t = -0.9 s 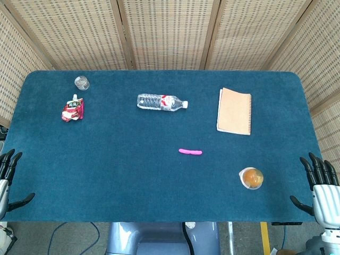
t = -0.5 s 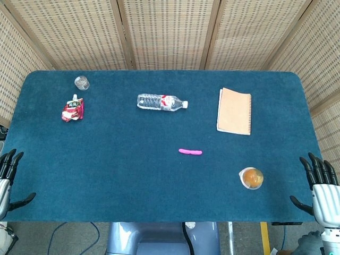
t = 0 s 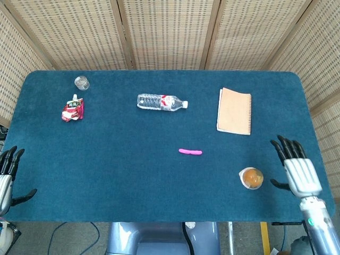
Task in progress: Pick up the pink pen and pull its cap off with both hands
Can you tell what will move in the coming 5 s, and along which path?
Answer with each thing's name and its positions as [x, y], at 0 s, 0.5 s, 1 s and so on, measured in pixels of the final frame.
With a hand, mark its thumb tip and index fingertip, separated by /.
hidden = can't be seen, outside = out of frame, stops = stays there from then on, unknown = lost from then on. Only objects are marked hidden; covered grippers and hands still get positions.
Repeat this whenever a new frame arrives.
pink pen body: [188, 152] [188, 152] [188, 152] [188, 152] [188, 152] [188, 152] [188, 154] [186, 152] [175, 145] [164, 148] [159, 149]
pink pen cap: [198, 152] [198, 152] [198, 152] [198, 152] [198, 152] [198, 152] [196, 151] [195, 148] [185, 142] [173, 145] [169, 147]
left robot hand: [37, 190]/[24, 149] [36, 185]/[24, 145] [36, 183]/[23, 144] [36, 183]/[23, 144] [35, 183]/[22, 144] [35, 183]/[22, 144] [35, 183]/[22, 145] [36, 183]/[24, 144] [50, 164]/[46, 125] [93, 151]/[99, 127] [125, 150]/[135, 135]
right robot hand: [271, 180]/[271, 141] [225, 157]/[223, 134] [206, 152]/[203, 138] [196, 156]/[194, 146] [192, 156]/[191, 148] [192, 156]/[191, 149] [191, 155]/[190, 150] [191, 154]/[190, 148] [181, 147]/[180, 142] [168, 150]/[167, 144] [165, 151]/[164, 146]

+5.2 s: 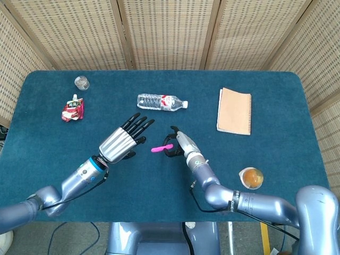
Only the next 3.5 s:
pink pen body: [160, 149] [162, 148] [163, 149] [164, 150] [166, 150] [166, 150] [163, 146] [159, 140]
pink pen cap: [169, 147] [170, 146] [171, 146] [173, 146] [174, 146] [174, 146] [176, 147] [180, 148]
left robot hand: [135, 154]/[145, 139] [149, 155]/[158, 143] [157, 153]/[165, 143] [161, 153]/[169, 145] [163, 152]/[169, 145] [165, 152]/[170, 145] [162, 148]/[166, 141] [156, 142]/[159, 136]
right robot hand: [165, 151]/[164, 146] [166, 150]/[165, 145] [168, 151]/[167, 145] [169, 150]/[169, 145] [171, 150]/[170, 145] [171, 150]/[171, 145] [175, 150]/[174, 145] [181, 150]/[180, 145]

